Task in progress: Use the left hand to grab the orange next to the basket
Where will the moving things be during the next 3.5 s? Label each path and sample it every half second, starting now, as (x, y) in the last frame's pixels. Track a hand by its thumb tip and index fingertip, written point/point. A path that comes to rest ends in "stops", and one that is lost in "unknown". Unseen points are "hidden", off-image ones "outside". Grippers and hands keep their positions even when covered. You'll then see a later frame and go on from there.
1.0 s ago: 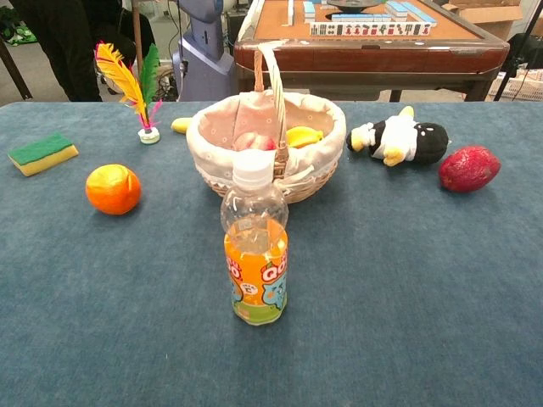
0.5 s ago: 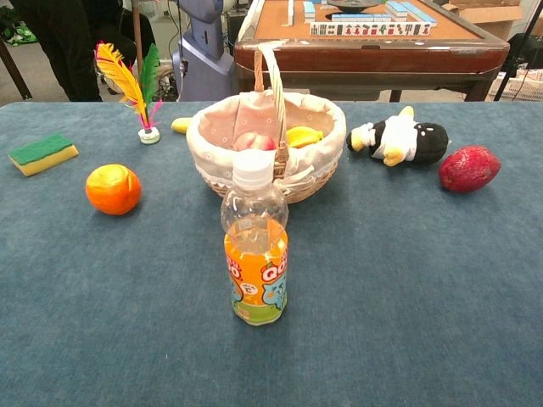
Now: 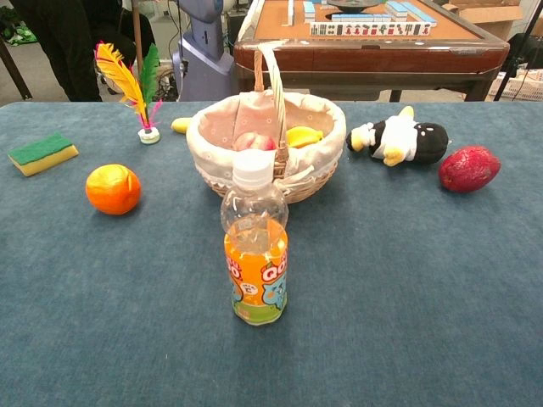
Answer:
orange: (113, 189) (113, 189) (113, 189) (116, 188) (112, 152) (132, 95) (185, 89) (220, 80)
robot hand: outside (30, 203)/(82, 120) (69, 206)/(114, 143) (97, 205)/(126, 160) (98, 171)/(118, 127) (120, 118)/(132, 67) (174, 112)/(184, 59) (210, 103)/(220, 45)

